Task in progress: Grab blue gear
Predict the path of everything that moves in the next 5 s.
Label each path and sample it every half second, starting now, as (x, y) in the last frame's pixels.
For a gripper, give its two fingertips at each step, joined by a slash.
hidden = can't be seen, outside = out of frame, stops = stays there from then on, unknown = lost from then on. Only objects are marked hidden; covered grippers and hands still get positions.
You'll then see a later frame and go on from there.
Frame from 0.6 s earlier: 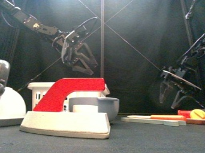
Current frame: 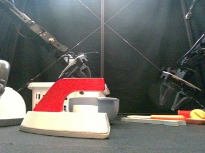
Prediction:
robot's left gripper: (86, 94)/(96, 87) (83, 95)/(94, 91) (82, 100)/(96, 98) (85, 109)/(99, 107) (83, 113)/(99, 111) (83, 115)/(98, 113) (82, 115)/(96, 113) (80, 104)/(92, 102) (80, 108)/(94, 106) (80, 113)/(95, 111) (80, 115)/(95, 114)
robot's right gripper: (160, 101)/(172, 108) (159, 105)/(172, 112) (159, 107)/(171, 113) (158, 109)/(170, 115) (156, 109)/(167, 115) (156, 109)/(167, 115) (156, 109)/(167, 115) (155, 109)/(167, 115) (154, 108)/(165, 115) (152, 110)/(164, 116) (151, 111)/(162, 117)

